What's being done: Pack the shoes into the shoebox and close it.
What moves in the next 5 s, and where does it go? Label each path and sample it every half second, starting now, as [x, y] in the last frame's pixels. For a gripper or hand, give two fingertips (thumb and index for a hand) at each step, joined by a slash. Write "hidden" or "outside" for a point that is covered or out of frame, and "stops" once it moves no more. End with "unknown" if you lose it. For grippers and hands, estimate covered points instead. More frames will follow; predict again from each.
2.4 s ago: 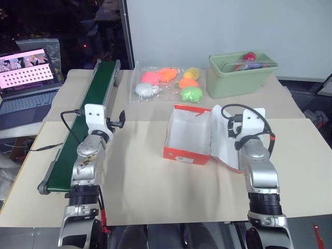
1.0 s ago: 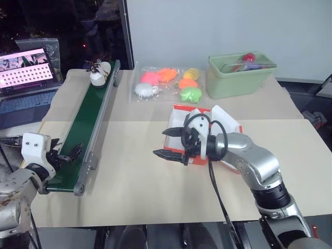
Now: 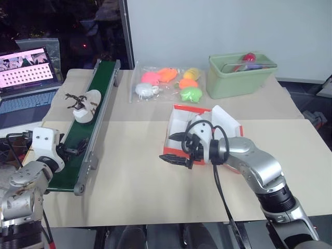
white sneaker with brown laces: [87, 106] [84, 123] [79, 103] [139, 91] [161, 90] [164, 88] [174, 94] [188, 106] [198, 130] [204, 136] [198, 142]
red shoebox with hinged lid: [200, 136] [200, 136] [200, 136] [200, 136] [200, 136] [200, 136] [200, 136] [200, 136] [202, 136] [209, 137] [206, 139]
left gripper: [64, 134]/[88, 138] [66, 136]/[87, 138] [70, 115]/[88, 117] [124, 105]/[142, 109] [143, 104]/[160, 110] [145, 103]/[165, 108] [150, 109]/[168, 119] [158, 121]/[171, 139] [162, 129]/[172, 151] [162, 129]/[171, 152] [152, 116]/[165, 136]
right gripper: [168, 137]/[159, 156] [167, 137]/[158, 156] [166, 125]/[154, 142] [159, 110]/[151, 102] [159, 103]/[153, 89] [158, 99]/[155, 89] [167, 103]/[164, 96] [182, 112]/[180, 107] [190, 134]/[188, 130] [197, 144]/[195, 140] [185, 128]/[183, 125]

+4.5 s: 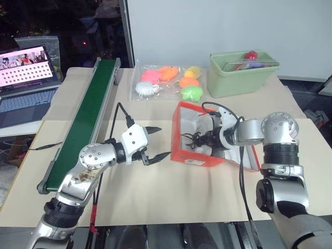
white sneaker with brown laces: [204, 136] [198, 142] stops
white sneaker with brown laces: hidden hidden [73, 57] [97, 66] [98, 80] [92, 94] [89, 104] [88, 111] [97, 104] [119, 102] [141, 100]
left gripper: [162, 129]/[171, 152] [152, 116]/[165, 136] [89, 117]/[111, 123] [68, 121]/[92, 122] [67, 124]/[92, 125] [69, 127]/[93, 129] [71, 126]/[93, 128] [74, 124]/[93, 125] [85, 112]/[101, 115] [109, 108]/[121, 113] [132, 105]/[141, 111]
right gripper: [197, 144]/[195, 140] [185, 128]/[183, 125] [177, 121]/[167, 132] [171, 124]/[160, 140] [170, 123]/[158, 140] [170, 122]/[157, 138] [170, 119]/[157, 135] [172, 114]/[158, 130] [174, 110]/[160, 124] [174, 108]/[167, 108] [175, 106]/[173, 92]
human hand: outside outside [71, 62]/[81, 59] [59, 73]/[68, 67] outside outside outside outside outside outside outside

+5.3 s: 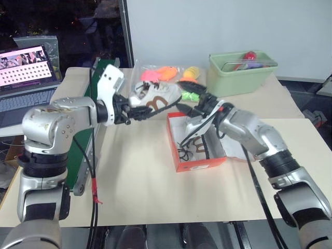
white sneaker with brown laces: [155, 99] [156, 99] [157, 99] [158, 96] [156, 92] [165, 102] [178, 116] [187, 130] [183, 140] [180, 145] [181, 145]
left gripper: [147, 103]/[153, 109] [148, 103]/[154, 110] [150, 103]/[156, 109] [150, 101]/[156, 108] [146, 96]/[159, 108] [146, 102]/[161, 117] [147, 112]/[162, 128] [148, 119]/[163, 137] [150, 115]/[164, 134] stops
right gripper: [175, 105]/[176, 82] [171, 108]/[171, 85] [163, 113]/[162, 91] [161, 108]/[160, 97] [160, 103]/[158, 94] [168, 106]/[166, 102] [178, 111]/[177, 114] [187, 118]/[185, 126] [181, 129]/[180, 136] [176, 134]/[175, 143] [176, 132]/[175, 141]

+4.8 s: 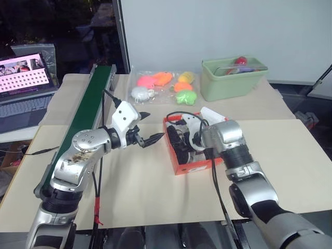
white sneaker with brown laces: [197, 145] [199, 145] [202, 145] [200, 144] [199, 143] [201, 138] [193, 134] hidden hidden hidden hidden
white sneaker with brown laces: [181, 145] [182, 144] [186, 145] [183, 144] [182, 144] [185, 141] [175, 140] hidden hidden hidden hidden
red shoebox with hinged lid: [202, 141] [204, 141] [209, 141] [206, 141] [204, 140] [205, 134] [205, 117] [181, 137] stops
left gripper: [151, 114]/[165, 133] [151, 114]/[165, 133] [153, 121]/[167, 141] [157, 123]/[170, 143] [154, 121]/[167, 141] [154, 121]/[167, 140] [153, 121]/[165, 141] [153, 123]/[165, 143] [145, 125]/[157, 144] [140, 124]/[154, 142] [133, 122]/[149, 137]
right gripper: [177, 133]/[176, 145] [175, 130]/[174, 134] [233, 119]/[232, 121] [231, 176]/[230, 178] [230, 156]/[228, 158] [232, 145]/[230, 147] [220, 132]/[218, 134] [209, 129]/[206, 131] [186, 121]/[184, 123] [176, 128]/[175, 130] [184, 117]/[182, 119]

